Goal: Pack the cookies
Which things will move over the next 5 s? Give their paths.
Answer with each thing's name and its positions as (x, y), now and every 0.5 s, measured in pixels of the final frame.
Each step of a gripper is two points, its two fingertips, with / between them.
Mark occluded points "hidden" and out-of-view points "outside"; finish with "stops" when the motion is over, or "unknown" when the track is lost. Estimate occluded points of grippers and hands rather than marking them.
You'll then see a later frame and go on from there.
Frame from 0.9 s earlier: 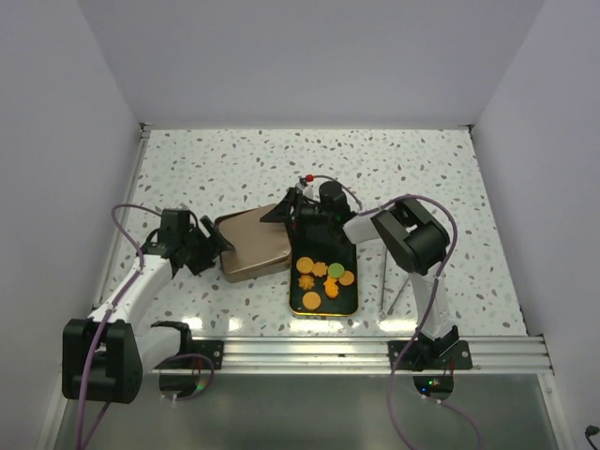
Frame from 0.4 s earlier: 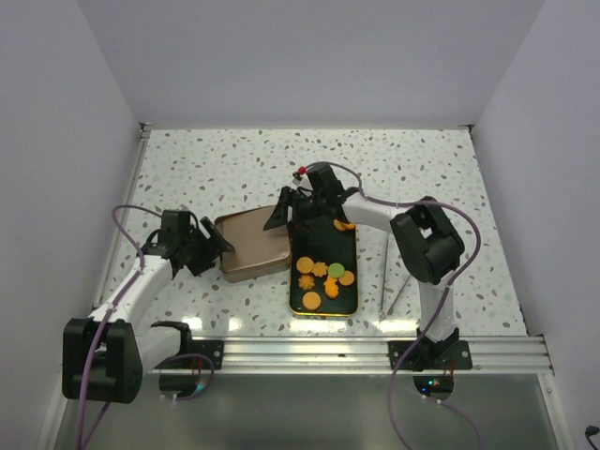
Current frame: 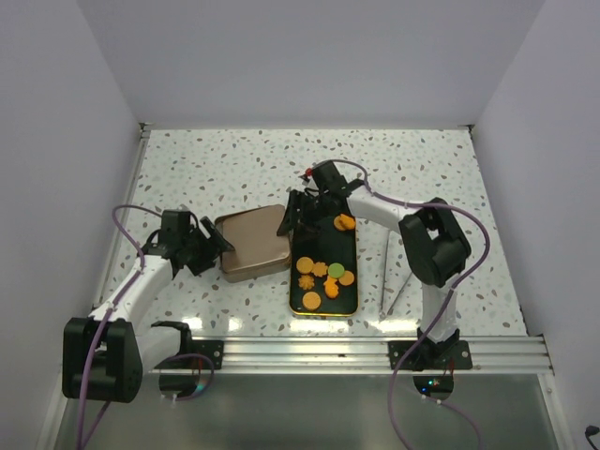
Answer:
robot's left gripper: (214, 263)/(232, 247) (214, 260)/(232, 244) (214, 260)/(232, 244) (214, 260)/(233, 244) (212, 254)/(231, 239) (211, 251)/(231, 237) (211, 251)/(231, 237) (210, 251)/(228, 239) (209, 249)/(220, 241) (198, 243)/(215, 232) (172, 207)/(202, 190)
robot's right gripper: (278, 234)/(293, 240) (287, 238)/(295, 241) (282, 234)/(290, 237) (275, 232)/(286, 236) (272, 232)/(284, 237) (266, 230)/(280, 236) (264, 230)/(280, 237) (264, 232)/(280, 238) (267, 230)/(282, 237) (269, 225)/(285, 232) (274, 191)/(293, 194)

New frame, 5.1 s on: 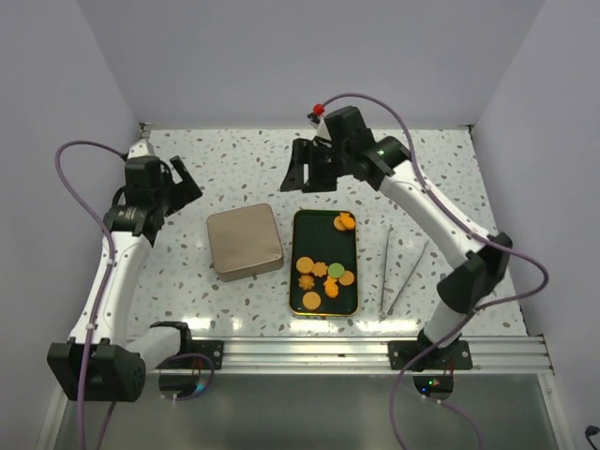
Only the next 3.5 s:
robot's left gripper: (166, 204)/(196, 187) (141, 231)/(173, 214) (157, 238)/(188, 226) (172, 212)/(203, 207) (176, 211)/(208, 210) stops
robot's right gripper: (283, 188)/(302, 190) (334, 211)/(365, 204) (355, 224)/(389, 217) (357, 223)/(391, 216) (370, 214)/(406, 210) (387, 221)/(420, 222) (403, 213)/(434, 220) (396, 216)/(427, 219)

